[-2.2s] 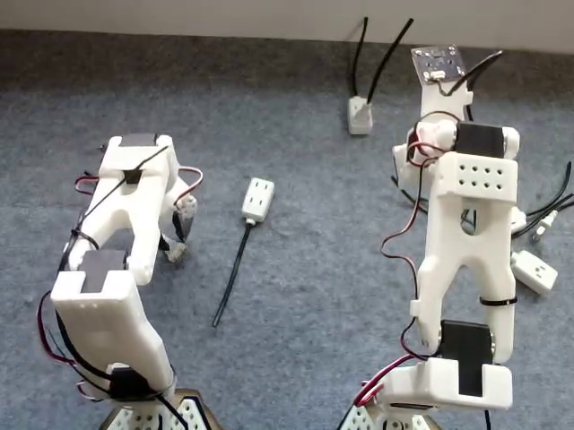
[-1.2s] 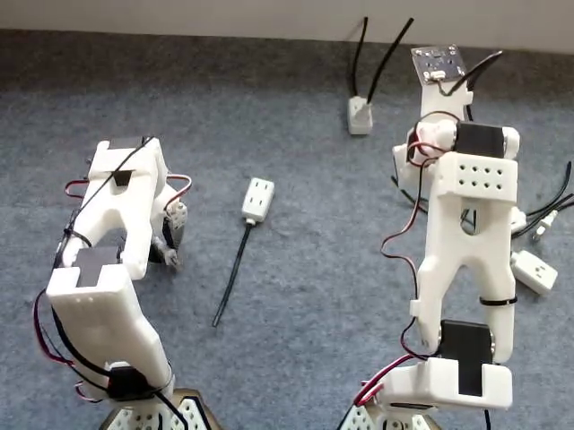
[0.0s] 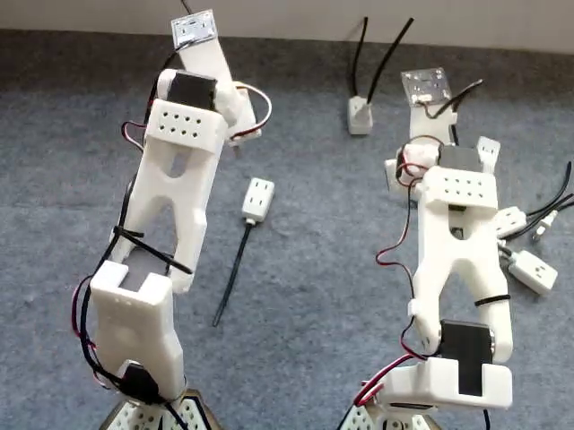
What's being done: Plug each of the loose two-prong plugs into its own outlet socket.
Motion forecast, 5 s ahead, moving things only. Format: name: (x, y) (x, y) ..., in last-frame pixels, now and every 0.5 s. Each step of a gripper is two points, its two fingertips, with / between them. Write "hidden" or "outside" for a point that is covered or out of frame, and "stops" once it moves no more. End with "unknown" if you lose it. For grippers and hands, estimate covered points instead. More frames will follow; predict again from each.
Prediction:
white two-prong plug with black cord: (222, 134) (220, 136) (203, 130) (239, 129) (248, 133) (227, 134) (242, 164) (260, 193) (251, 185) (242, 178) (240, 175)
left gripper: (223, 148)/(236, 143) (233, 154)/(244, 146) (239, 144)/(246, 135) (283, 147)/(289, 139) (293, 151)/(299, 144) (279, 146)/(284, 138) (294, 162)/(300, 155) (310, 178)/(317, 170) (301, 166)/(307, 159) (292, 155)/(297, 147) (285, 149)/(291, 142)
right gripper: (408, 204)/(436, 203) (404, 203)/(431, 205) (375, 193)/(405, 194) (335, 173)/(374, 171) (309, 171)/(348, 165) (296, 161)/(334, 155) (310, 155)/(347, 151) (325, 152)/(360, 151) (318, 157)/(355, 155) (312, 162)/(350, 158) (308, 159)/(347, 155)

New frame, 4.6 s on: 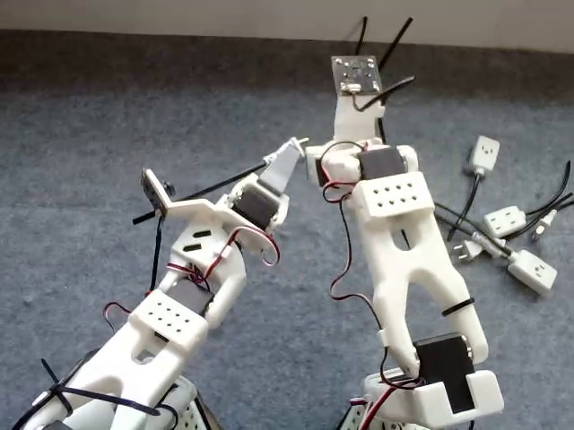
white two-prong plug with black cord: (240, 176) (239, 175) (243, 179) (235, 178) (224, 176) (225, 172) (226, 167) (225, 159) (225, 152) (224, 145) (248, 132)
left gripper: (290, 152)/(295, 145) (284, 148)/(290, 141) (286, 149)/(291, 142) (278, 148)/(283, 141) (267, 146)/(273, 139) (261, 162)/(267, 154) (254, 178)/(261, 168) (249, 174)/(258, 165) (244, 169)/(254, 161) (239, 165)/(251, 158) (244, 160)/(255, 164)
right gripper: (310, 163)/(349, 159) (308, 159)/(346, 154) (310, 156)/(348, 152) (346, 164)/(384, 164) (391, 174)/(429, 179) (384, 211)/(420, 215) (378, 247)/(412, 250) stops

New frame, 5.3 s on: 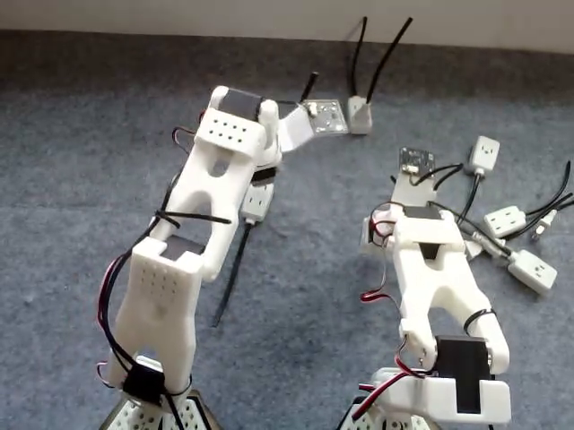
white two-prong plug with black cord: (273, 148) (273, 142) (276, 150) (283, 158) (279, 161) (271, 118) (223, 99) (175, 80) (167, 79) (169, 82) (175, 86)
white multi-outlet socket with black cord: (248, 225) (248, 225) (248, 225) (248, 225) (248, 225) (248, 225) (248, 225) (248, 225) (261, 226) (276, 228) (289, 228)
left gripper: (257, 166)/(262, 177) (255, 161)/(260, 173) (257, 170)/(261, 182) (264, 177)/(268, 189) (261, 181)/(265, 193) (254, 143)/(264, 153) (215, 126)/(227, 131) (176, 109)/(191, 109) (171, 108)/(186, 108) (173, 111)/(188, 112) (180, 115)/(195, 116)
right gripper: (376, 247)/(410, 250) (376, 247)/(410, 250) (376, 247)/(410, 250) (376, 247)/(410, 250) (376, 247)/(410, 250) (376, 247)/(410, 250) (314, 239)/(348, 236) (253, 230)/(285, 221) (249, 229)/(275, 214) (259, 229)/(278, 209) (272, 222)/(285, 198)

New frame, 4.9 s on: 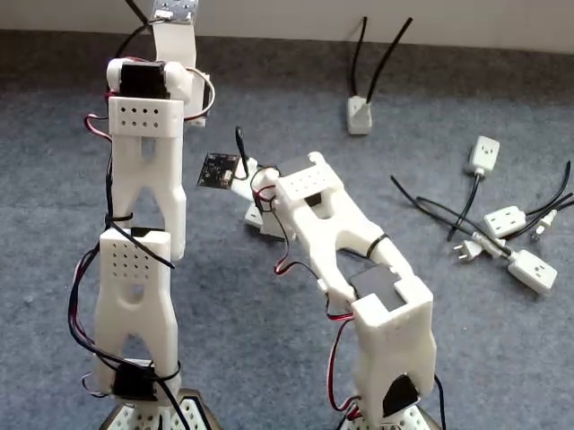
white two-prong plug with black cord: (170, 85) (194, 90) (218, 94) (244, 120) (260, 135) (267, 144) (266, 151) (275, 158) (274, 162) (270, 162) (267, 159)
white multi-outlet socket with black cord: (289, 229) (292, 223) (296, 216) (296, 216) (296, 216) (296, 216) (296, 215) (300, 221) stops
left gripper: (175, 114)/(190, 115) (200, 120)/(215, 122) (224, 126)/(239, 129) (242, 146)/(257, 151) (256, 160)/(269, 168) (262, 168)/(275, 176) (260, 176)/(274, 183) (268, 181)/(282, 188) (267, 185)/(282, 193) (264, 185)/(279, 192) (260, 184)/(283, 189)
right gripper: (267, 229)/(280, 205) (289, 192)/(307, 171) (310, 154)/(335, 136) (396, 185)/(423, 175) (463, 206)/(491, 204) (466, 209)/(495, 207) (466, 209)/(495, 207) (470, 209)/(499, 208) stops

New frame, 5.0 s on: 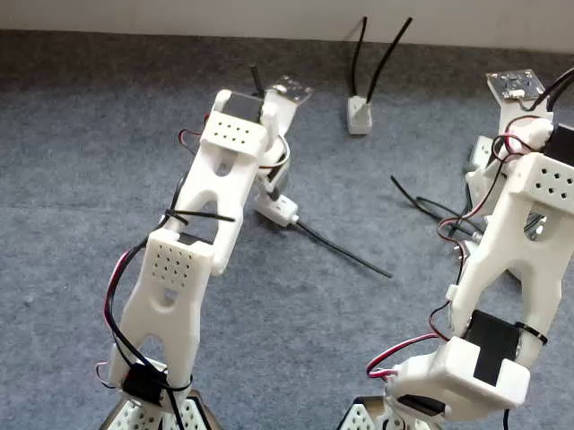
white two-prong plug with black cord: (267, 159) (266, 162) (265, 163) (266, 163) (256, 148) (338, 108) (420, 69) (422, 62) (416, 65) stops
white multi-outlet socket with black cord: (299, 223) (299, 223) (299, 223) (299, 223) (289, 213) (354, 179) (419, 146) (424, 133) (418, 129) stops
left gripper: (260, 184)/(283, 189) (176, 104)/(209, 106) (109, 49)/(151, 48) (112, 63)/(153, 61) (108, 64)/(149, 63) (121, 75)/(161, 73) (135, 86)/(173, 83) (170, 106)/(207, 104) (204, 136)/(237, 136) (233, 172)/(261, 173) (246, 182)/(273, 184)
right gripper: (472, 210)/(500, 209) (373, 226)/(397, 212) (284, 239)/(304, 215) (274, 223)/(288, 201) (262, 211)/(276, 190) (331, 174)/(349, 157) (400, 136)/(422, 123) (404, 122)/(428, 110) (428, 129)/(454, 124) (476, 148)/(505, 152) (467, 159)/(497, 166)

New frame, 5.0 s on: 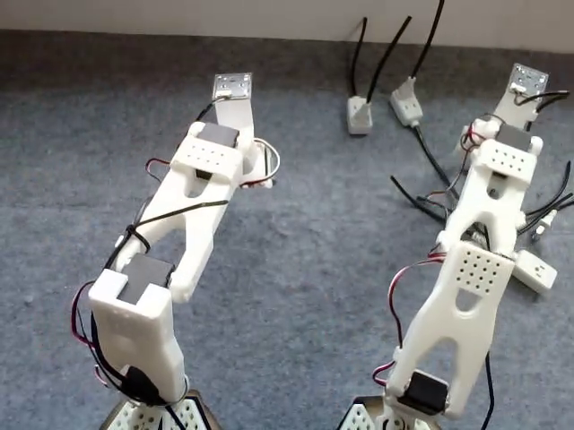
white three-hole socket with black cord: hidden hidden hidden (375, 175) (253, 224) (254, 238) (258, 238) (256, 241) stops
white three-hole socket with black cord: (511, 255) (512, 255) (505, 267) (501, 274) stops
white two-prong plug with black cord: (455, 225) (455, 225) (458, 253) (460, 270) stops
left gripper: (246, 182)/(273, 184) (246, 182)/(273, 184) (215, 174)/(242, 167) (185, 164)/(212, 150) (93, 154)/(115, 134) (84, 157)/(104, 137) stops
right gripper: (467, 159)/(497, 166) (472, 161)/(496, 169) (429, 155)/(454, 159) (357, 154)/(383, 152) (222, 212)/(245, 199) (223, 234)/(246, 219) (229, 224)/(253, 210) (251, 211)/(277, 199) (254, 212)/(281, 199) (238, 223)/(263, 208) (231, 222)/(256, 206)

